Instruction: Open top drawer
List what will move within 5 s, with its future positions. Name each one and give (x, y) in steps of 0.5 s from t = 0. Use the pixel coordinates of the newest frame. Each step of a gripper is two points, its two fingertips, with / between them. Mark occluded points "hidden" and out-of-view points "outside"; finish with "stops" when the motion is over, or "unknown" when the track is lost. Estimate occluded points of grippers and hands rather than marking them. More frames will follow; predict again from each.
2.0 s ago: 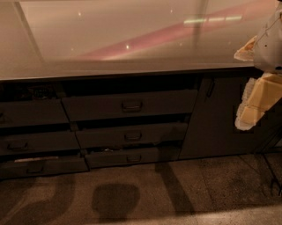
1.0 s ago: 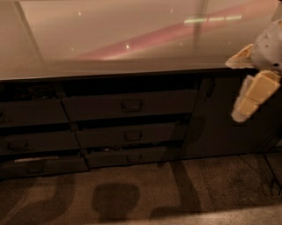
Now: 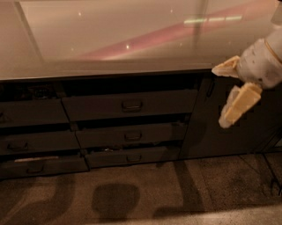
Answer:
robot gripper: (212, 71)/(223, 127) (218, 78)/(227, 138) (220, 80)/(229, 142) (211, 85)/(218, 135) (200, 88)/(206, 128) (194, 85)/(196, 127) (187, 82)/(186, 125) (188, 83)/(188, 126) (182, 83)/(187, 125) (175, 84)/(189, 125) (172, 87)/(191, 126)

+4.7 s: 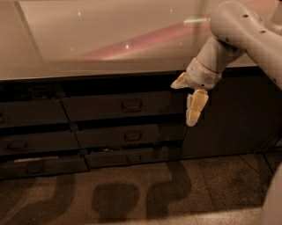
robot gripper: (171, 86)/(190, 125) (172, 87)/(192, 126) (175, 89)/(193, 130) (179, 92)/(195, 136) (183, 94)/(197, 142) (187, 85)/(197, 129) (190, 83)/(201, 131) (191, 88)/(202, 140) (189, 94)/(201, 147) (188, 94)/(201, 146) (185, 94)/(200, 144)

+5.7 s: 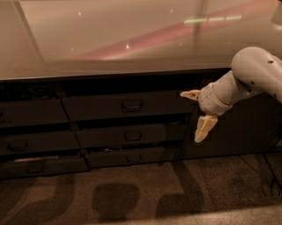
robot gripper: (181, 94)/(197, 141) (182, 88)/(196, 133) (183, 83)/(195, 125) (182, 79)/(194, 120) (179, 79)/(191, 119) (174, 80)/(186, 119) (170, 82)/(184, 120) (170, 82)/(184, 121) (169, 82)/(184, 121) (169, 83)/(183, 121) (169, 86)/(183, 120)

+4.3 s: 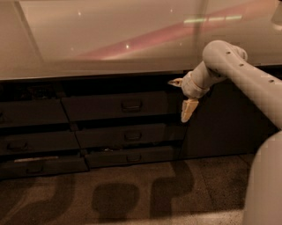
robot gripper: (168, 83)/(183, 121) (169, 85)/(183, 120) (169, 87)/(183, 121) (168, 88)/(183, 123) (167, 89)/(182, 125) (172, 87)/(185, 122) (173, 87)/(182, 116) (172, 88)/(177, 110) (172, 88)/(175, 102) (171, 90)/(175, 104) (171, 91)/(175, 105)

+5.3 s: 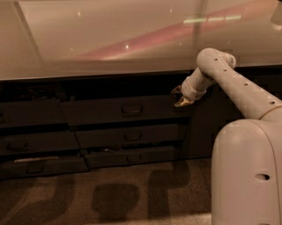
dark drawer with metal handle: (130, 107) (130, 107) (130, 108) (130, 109) (130, 109) (130, 110) (130, 111) (130, 112) stops
robot gripper: (171, 92)/(175, 105) (172, 93)/(175, 106) (172, 94)/(176, 107) (172, 95)/(176, 109) (172, 96)/(176, 110) (173, 97)/(176, 111) (173, 98)/(177, 112) (174, 99)/(178, 114) (174, 101)/(178, 116) stops

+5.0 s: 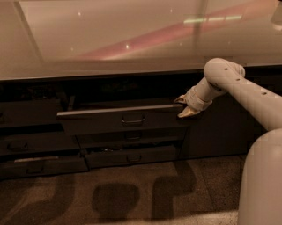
dark drawer with metal handle: (130, 114) (131, 115) (131, 116) (131, 117) (131, 117) (131, 118) (131, 119) stops
robot gripper: (175, 101)/(178, 116) (176, 104)/(180, 119) (176, 105)/(180, 120) (176, 106)/(181, 121) (176, 105)/(180, 121) (176, 108)/(182, 124) (176, 109)/(182, 124) (176, 110)/(182, 124) (178, 109)/(183, 119) (182, 107)/(185, 112) (185, 101)/(188, 105)

